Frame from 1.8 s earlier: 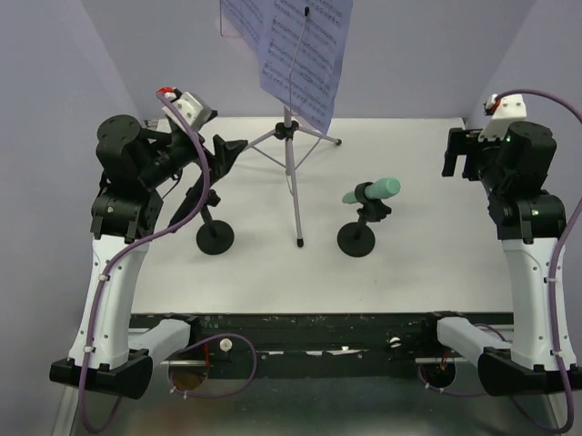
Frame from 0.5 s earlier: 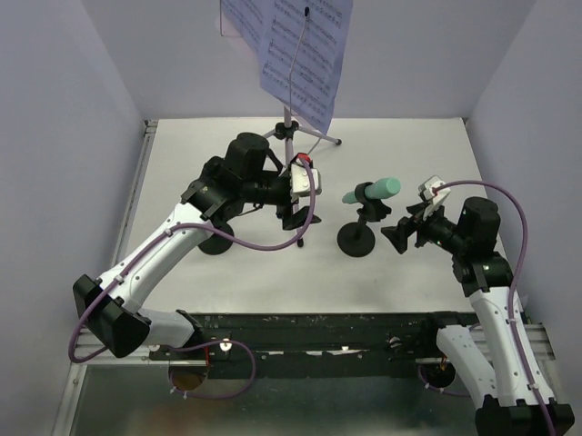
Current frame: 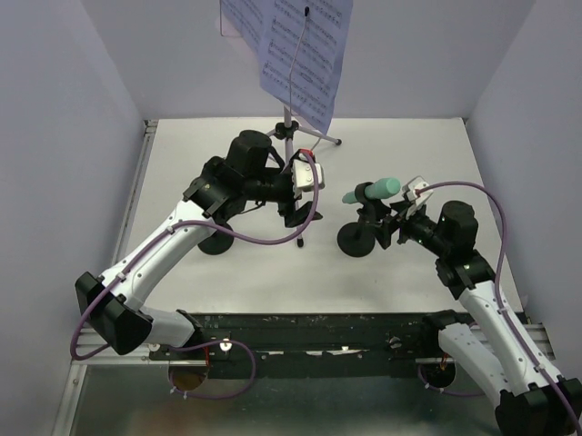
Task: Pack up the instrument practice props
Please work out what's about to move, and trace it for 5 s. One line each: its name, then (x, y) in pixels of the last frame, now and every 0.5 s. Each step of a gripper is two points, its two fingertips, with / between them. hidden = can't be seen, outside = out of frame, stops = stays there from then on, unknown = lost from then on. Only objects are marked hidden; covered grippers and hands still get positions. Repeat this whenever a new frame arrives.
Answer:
green toy microphone: (373, 191) (373, 190) (370, 194) (368, 199) (366, 203) (366, 203) (365, 203) (360, 200) (356, 199) (353, 201) (350, 201)
black mic stand with ring holder: (362, 223) (362, 223) (361, 227) (361, 232) (360, 237) stops
robot's left gripper: (320, 184)/(323, 217) (319, 184)/(324, 215) (325, 181)/(328, 213) (347, 184)/(347, 212) (355, 210)/(351, 234) (357, 216)/(356, 226) (355, 215)/(355, 225) (352, 215)/(352, 225) (347, 213)/(348, 222) (345, 216)/(346, 225) (344, 217)/(345, 226)
robot's right gripper: (368, 222)/(391, 204) (369, 211)/(383, 200) (367, 221)/(380, 205) (364, 229)/(375, 213) (364, 227)/(375, 212) (367, 230)/(378, 215) (369, 238)/(388, 213) (367, 232)/(382, 210) (364, 228)/(376, 207) (365, 220)/(369, 212) (367, 220)/(371, 212)

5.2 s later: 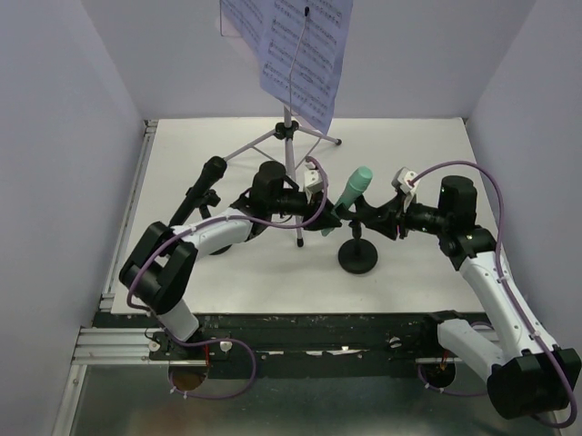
green toy microphone: (348, 200) (321, 193) (317, 200) (314, 211) (311, 224) (311, 233) (312, 235) (331, 231) (392, 223) (409, 248) (417, 256)
black mic stand with ring holder: (357, 238) (363, 241) (372, 245) (378, 242) (405, 227) (443, 216) (452, 215) stops
robot's left gripper: (339, 213)/(341, 222) (314, 205)/(317, 215) (309, 211)/(312, 222) (303, 224)/(305, 235) (295, 236)/(296, 247) (291, 244)/(292, 255) (288, 246)/(288, 257) (304, 245)/(305, 255) (382, 234)/(389, 237) (408, 265)/(416, 262) (414, 272)/(426, 264)
robot's right gripper: (368, 221)/(373, 212) (372, 227)/(379, 216) (375, 235)/(391, 211) (375, 223)/(384, 210) (403, 207)/(416, 197) (450, 187)/(467, 182) (444, 187)/(472, 180) (462, 168)/(501, 163) (488, 158)/(535, 160) (477, 157)/(520, 161) (473, 153)/(514, 158)

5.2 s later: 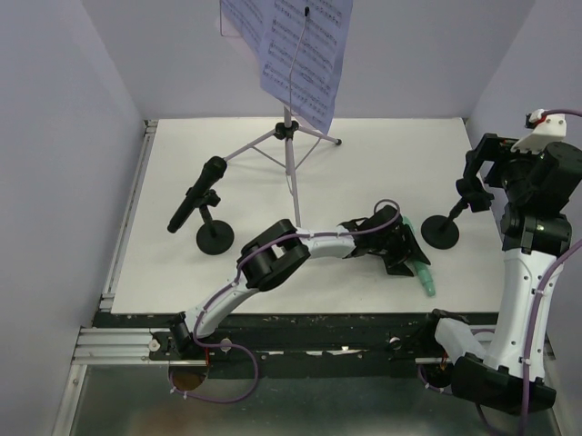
black microphone: (197, 193) (197, 193) (197, 193) (197, 193) (197, 193) (197, 192) (201, 196) (214, 209) (249, 228) (265, 225) (265, 226)
black mic stand with small clip: (212, 225) (212, 225) (212, 225) (212, 225) (212, 225) (212, 225) (213, 231) (222, 245) (254, 265) (268, 261) (268, 260)
robot's left gripper: (411, 273)/(427, 262) (390, 255)/(406, 247) (355, 245)/(365, 265) (282, 207)/(288, 241) (184, 198)/(203, 224) (182, 189)/(197, 214) (193, 185)/(199, 199) (211, 207)/(215, 222) (262, 232)/(264, 248) (262, 227)/(265, 242) (262, 226)/(265, 241)
robot's right gripper: (471, 152)/(511, 157) (465, 157)/(506, 159) (451, 159)/(488, 156) (415, 186)/(442, 168) (365, 238)/(371, 217) (364, 239)/(367, 221) (363, 240)/(367, 220) (342, 243)/(342, 223) (310, 241)/(310, 220) (284, 249)/(284, 221) (278, 252)/(276, 225)

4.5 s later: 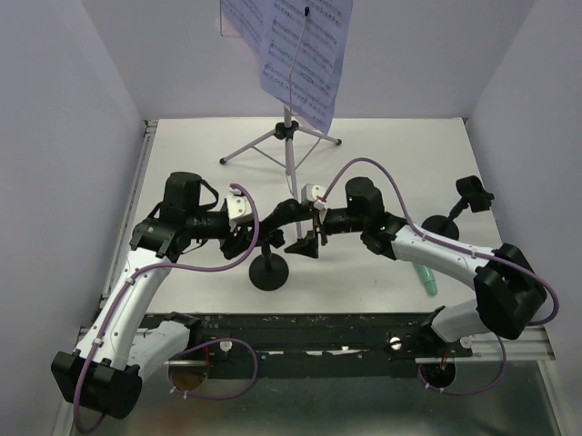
black microphone: (265, 225) (265, 226) (265, 227) (266, 228) (265, 228) (265, 228) (263, 225) (261, 221) (252, 223) (265, 210) (288, 183)
robot's left gripper: (262, 227)/(265, 242) (262, 226)/(265, 241) (262, 224)/(265, 240) (256, 231)/(260, 253) (255, 236)/(258, 249) (255, 238)/(258, 251) (255, 239)/(258, 250) (252, 233)/(256, 245) (238, 232)/(244, 245) (252, 228)/(256, 242) (284, 202)/(288, 213)
robot's right gripper: (285, 249)/(284, 221) (278, 252)/(276, 226) (276, 244)/(275, 232) (276, 244)/(274, 232) (276, 244)/(275, 232) (276, 250)/(274, 229) (273, 239)/(274, 232) (275, 235)/(275, 233) (278, 251)/(278, 221) (312, 213)/(323, 184) (316, 200)/(327, 179)

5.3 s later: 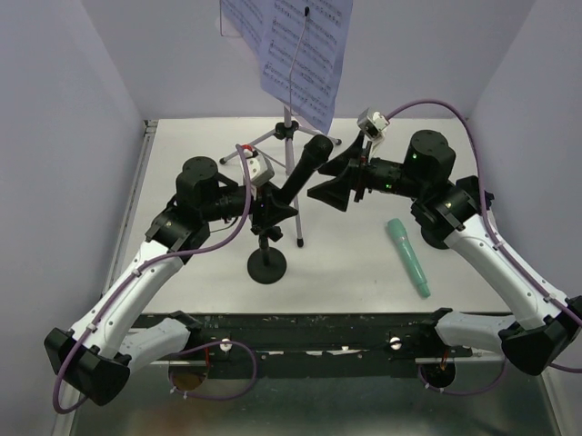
green toy microphone: (407, 257) (410, 256) (413, 256) (415, 255) (416, 255) (413, 255) (411, 257) (412, 256) (418, 255) (424, 253) (431, 249)
black microphone: (296, 179) (304, 176) (314, 172) (320, 171) (329, 177) (350, 194) (371, 230) (384, 247) (394, 246) (404, 244) (414, 247)
robot's left gripper: (293, 199)/(298, 210) (303, 196)/(308, 208) (311, 192)/(315, 204) (318, 188)/(321, 200) (320, 189)/(324, 204) (304, 177)/(316, 212) (291, 188)/(302, 223) (272, 193)/(284, 231) (264, 199)/(276, 236) (267, 203)/(279, 238) (268, 200)/(281, 235)
robot's right gripper: (308, 190)/(318, 169) (307, 187)/(314, 166) (307, 184)/(314, 164) (309, 180)/(315, 162) (313, 178)/(317, 167) (344, 199)/(351, 188) (370, 232)/(378, 224) (371, 247)/(381, 241) (381, 247)/(391, 241) (394, 242)/(403, 237) (406, 244)/(416, 239)

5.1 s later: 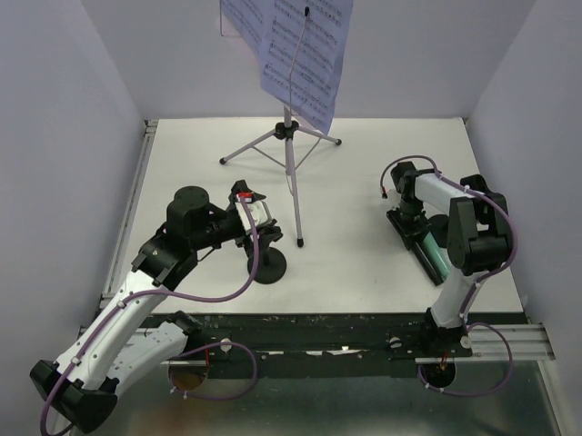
black mic stand with small clip: (266, 255) (266, 255) (266, 255) (266, 255) (266, 255) (266, 255) (266, 255) (266, 255) (266, 255) (312, 243) (376, 217)
robot's left gripper: (267, 200)/(281, 234) (264, 205)/(278, 239) (259, 207)/(273, 242) (258, 209)/(273, 243) (246, 192)/(265, 229) (236, 218)/(252, 252) (218, 228)/(235, 262) (208, 225)/(229, 256) (213, 226)/(232, 258) (228, 219)/(245, 250) (240, 211)/(255, 240)
robot's right gripper: (410, 247)/(420, 242) (411, 247)/(427, 239) (411, 243)/(429, 234) (418, 236)/(436, 227) (404, 208)/(423, 201) (331, 233)/(335, 210) (276, 229)/(273, 204) (259, 238)/(254, 215) (265, 234)/(264, 227) (313, 216)/(314, 209) (383, 193)/(387, 189)

